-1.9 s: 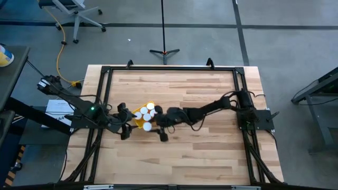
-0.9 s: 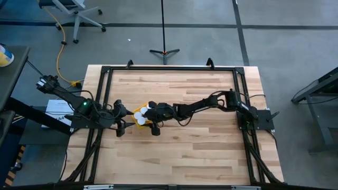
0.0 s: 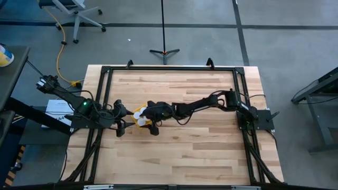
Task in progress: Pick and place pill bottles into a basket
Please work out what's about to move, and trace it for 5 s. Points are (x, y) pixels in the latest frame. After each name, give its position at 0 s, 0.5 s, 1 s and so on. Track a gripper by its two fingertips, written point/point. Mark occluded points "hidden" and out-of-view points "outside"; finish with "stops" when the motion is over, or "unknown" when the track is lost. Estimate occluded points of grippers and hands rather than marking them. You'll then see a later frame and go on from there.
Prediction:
robot's left gripper: (133, 113)/(135, 123) (133, 104)/(137, 114) (135, 102)/(139, 111) (148, 102)/(148, 103) (138, 104)/(138, 106) (131, 109)/(131, 110) (134, 104)/(134, 105) (134, 103)/(134, 104) (134, 103)/(134, 104) (134, 105)/(134, 106) (134, 106)/(134, 107)
robot's right gripper: (140, 126)/(140, 116) (148, 117)/(148, 107) (191, 107)/(192, 101) (197, 106)/(198, 101) (196, 106)/(197, 102) (197, 105)/(198, 100) (196, 105)/(198, 100) (200, 103)/(200, 102) (206, 103)/(206, 103) (211, 103)/(211, 103) (212, 104)/(212, 104)

